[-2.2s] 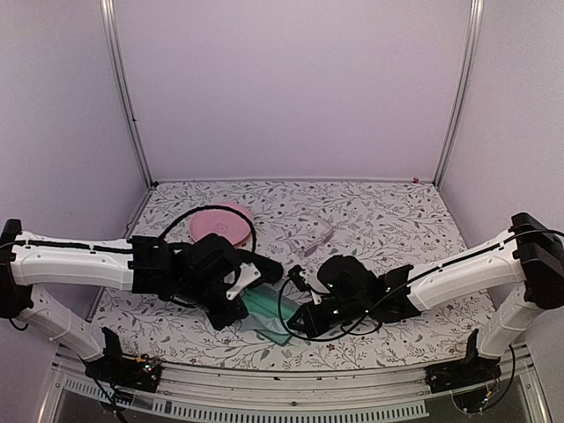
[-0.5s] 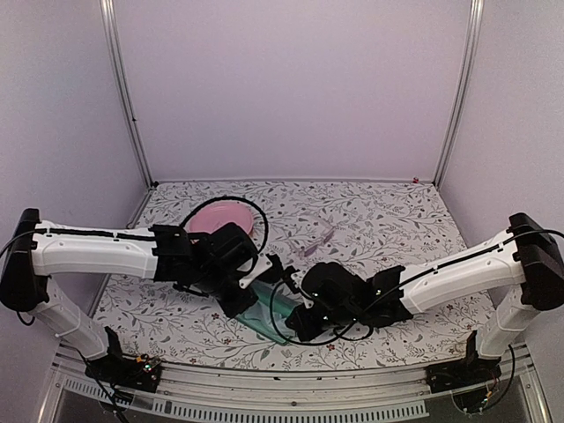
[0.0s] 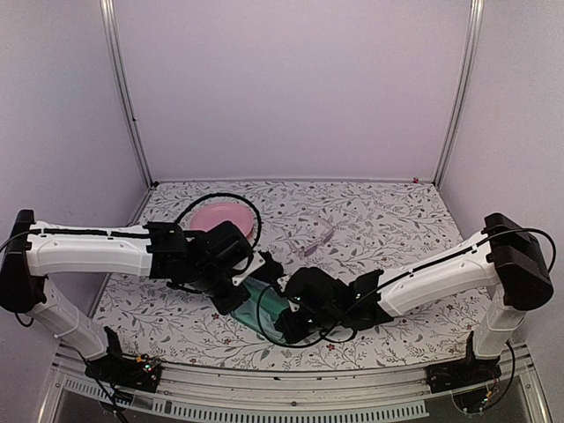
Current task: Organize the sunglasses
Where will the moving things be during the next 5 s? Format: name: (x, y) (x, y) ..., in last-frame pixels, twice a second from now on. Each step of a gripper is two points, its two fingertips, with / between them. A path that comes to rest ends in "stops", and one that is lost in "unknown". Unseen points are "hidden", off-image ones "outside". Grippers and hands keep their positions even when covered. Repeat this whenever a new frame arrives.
light blue cleaning cloth: (261, 316) (263, 320) (267, 324) (271, 326) (275, 328) (279, 334) (274, 335) (267, 337) (269, 343) (271, 345) (273, 347)
robot's left gripper: (242, 298)/(242, 298) (248, 304)/(248, 304) (252, 310)/(252, 310) (259, 315)/(259, 315) (260, 318)/(260, 318) (254, 329)/(254, 329) (248, 329)/(248, 329) (243, 328)/(243, 328) (240, 338)/(240, 338) (244, 341)/(244, 341) (245, 337)/(245, 337)
robot's right gripper: (277, 326)/(278, 326) (284, 330)/(285, 330) (292, 327)/(293, 327) (301, 321)/(302, 320) (300, 322)/(300, 321) (300, 321)/(301, 321) (299, 325)/(299, 324) (295, 331)/(295, 331) (294, 336)/(295, 335) (298, 341)/(298, 341) (299, 339)/(299, 339)

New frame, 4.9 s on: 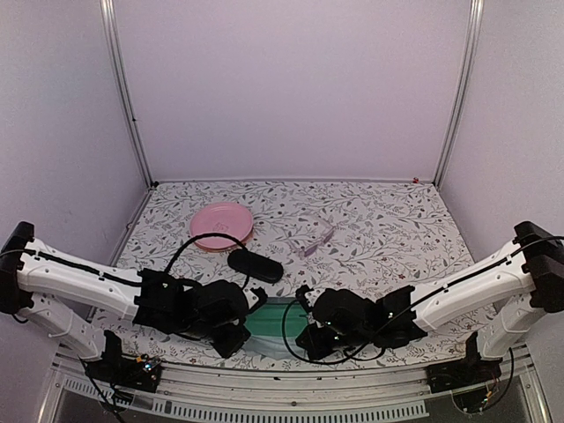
light blue cleaning cloth: (273, 347) (272, 343) (272, 338) (271, 335) (271, 333) stops
robot's left gripper: (245, 338)/(245, 338) (246, 331)/(246, 331) (247, 325)/(247, 325) (246, 323)/(246, 323) (246, 320)/(246, 320) (247, 321)/(247, 321) (246, 319)/(246, 319) (246, 320)/(246, 320) (246, 320)/(246, 320) (247, 318)/(248, 319) (243, 317)/(248, 321)
robot's right gripper: (298, 341)/(299, 340) (300, 333)/(301, 333) (300, 326)/(301, 325) (298, 323)/(299, 323) (299, 320)/(299, 320) (298, 320)/(299, 320) (298, 318)/(298, 318) (297, 319)/(298, 319) (298, 318)/(298, 318) (298, 319)/(300, 318) (298, 321)/(303, 319)

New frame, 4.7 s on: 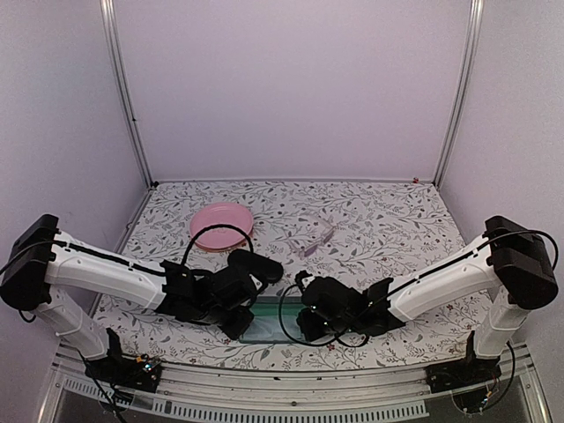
clear pink sunglasses: (313, 238) (313, 238) (313, 238) (313, 238) (313, 238) (313, 238) (313, 237) (314, 237) (315, 234) (318, 225) (316, 220)
robot's left gripper: (244, 318)/(247, 320) (241, 315)/(250, 323) (239, 315)/(254, 327) (224, 310)/(245, 325) (213, 277)/(235, 286) (215, 269)/(241, 279) (218, 267)/(244, 279) (219, 268)/(245, 280) (219, 267)/(245, 279) (212, 254)/(241, 264) (222, 250)/(250, 258)
robot's right gripper: (298, 320)/(303, 318) (298, 322)/(303, 320) (299, 325)/(308, 321) (300, 323)/(315, 317) (332, 259)/(350, 258) (326, 203)/(346, 205) (320, 217)/(336, 215) (326, 227)/(334, 225) (331, 227)/(333, 226) (342, 211)/(344, 211) (335, 210)/(336, 209)

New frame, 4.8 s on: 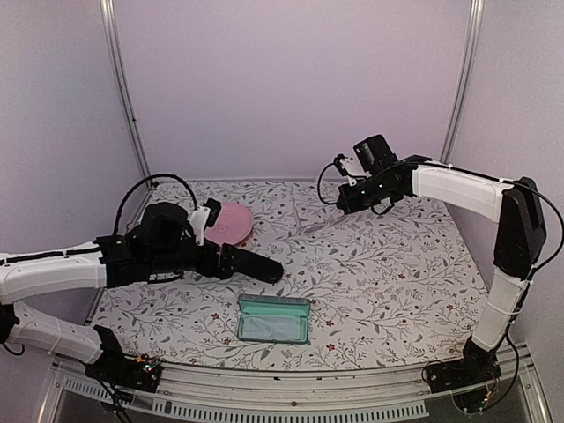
clear pink sunglasses: (317, 217) (312, 227) (304, 240) (296, 249) (292, 254) (289, 259) (288, 261) (289, 256) (292, 250) (295, 244) (298, 240)
robot's left gripper: (219, 249)/(247, 257) (228, 249)/(258, 259) (241, 242)/(270, 258) (251, 237)/(274, 270) (263, 260)/(281, 302) (265, 262)/(283, 300) (276, 271)/(289, 304) (266, 259)/(285, 301) (237, 246)/(266, 272) (243, 245)/(272, 254) (268, 251)/(293, 251)
robot's right gripper: (338, 205)/(340, 205) (331, 212)/(333, 212) (323, 230)/(325, 230) (308, 241)/(309, 240) (303, 241)/(305, 241) (304, 243)/(306, 242) (300, 242)/(301, 242) (304, 242)/(306, 241) (313, 233)/(315, 232) (315, 222)/(317, 221) (315, 221)/(317, 220)

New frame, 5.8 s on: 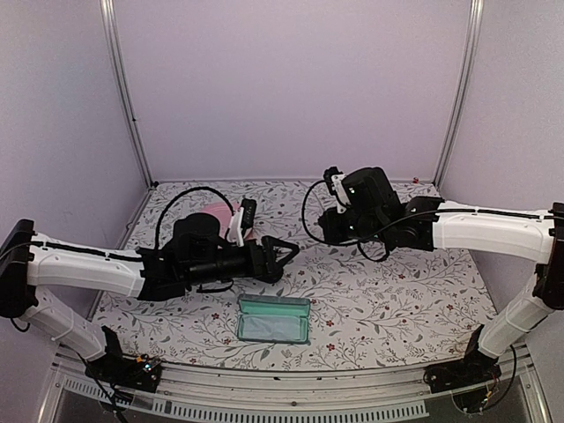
clear pink sunglasses: (302, 234) (302, 234) (302, 236) (305, 239) (308, 242) (310, 245) (310, 252) (308, 256) (303, 260) (300, 266) (299, 267)
robot's left gripper: (278, 252)/(297, 248) (282, 252)/(295, 248) (282, 249)/(293, 246) (279, 250)/(290, 250) (278, 251)/(289, 254) (281, 252)/(290, 255) (282, 255)/(292, 259) (282, 256)/(291, 261) (278, 257)/(285, 260) (285, 270)/(290, 269) (289, 271)/(293, 269)
robot's right gripper: (320, 221)/(322, 221) (320, 220)/(322, 219) (317, 223)/(322, 222) (309, 226)/(328, 221) (340, 204)/(360, 202) (329, 223)/(347, 218) (313, 240)/(330, 230) (320, 242)/(338, 227) (312, 274)/(327, 246) (302, 282)/(312, 259) (305, 280)/(312, 262)

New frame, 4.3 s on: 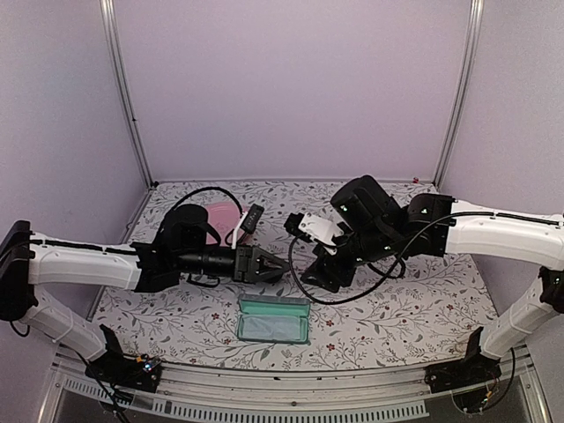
clear pink sunglasses: (300, 266) (300, 267) (299, 267) (297, 268) (295, 270) (296, 283) (279, 310) (264, 323) (262, 326) (266, 327) (272, 326)
robot's left gripper: (283, 267)/(288, 267) (289, 271)/(293, 269) (289, 271)/(294, 269) (288, 274)/(292, 271) (283, 282)/(290, 278) (259, 272)/(266, 271) (203, 242)/(216, 238) (196, 243)/(212, 239) stops
robot's right gripper: (302, 281)/(314, 254) (305, 280)/(312, 261) (306, 280)/(311, 265) (306, 283)/(310, 271) (306, 286)/(310, 274) (306, 295)/(310, 283) (289, 324)/(291, 314) (264, 331)/(266, 321) (268, 338)/(269, 328) (269, 335)/(271, 326) (276, 335)/(278, 326)

